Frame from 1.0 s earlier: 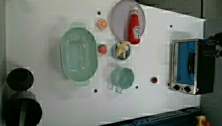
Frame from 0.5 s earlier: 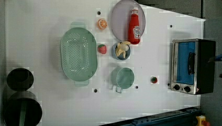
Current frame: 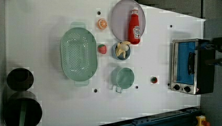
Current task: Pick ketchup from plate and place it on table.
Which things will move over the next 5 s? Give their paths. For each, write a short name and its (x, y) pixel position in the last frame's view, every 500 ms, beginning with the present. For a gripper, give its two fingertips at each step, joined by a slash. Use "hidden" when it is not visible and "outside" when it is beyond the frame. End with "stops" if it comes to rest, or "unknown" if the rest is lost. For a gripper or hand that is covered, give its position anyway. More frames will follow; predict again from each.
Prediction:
red ketchup bottle: (135, 27) (135, 27) (134, 26) (133, 24) (132, 22) (136, 19) (159, 19) (195, 25) (182, 47) (170, 51) (159, 56)
black robot gripper: (195, 49)/(205, 62) (165, 45)/(176, 53) (139, 40)/(151, 44) (130, 35)/(138, 37) (127, 33)/(132, 36) (131, 32)/(135, 34) (153, 32)/(157, 34) (187, 40)/(192, 42) (176, 58)/(181, 61) (171, 58)/(178, 63) (166, 58)/(175, 65)

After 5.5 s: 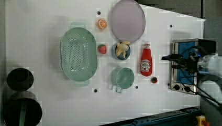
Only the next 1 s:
black robot gripper: (161, 59)/(172, 66) (182, 56)/(192, 66) (202, 54)/(213, 66)

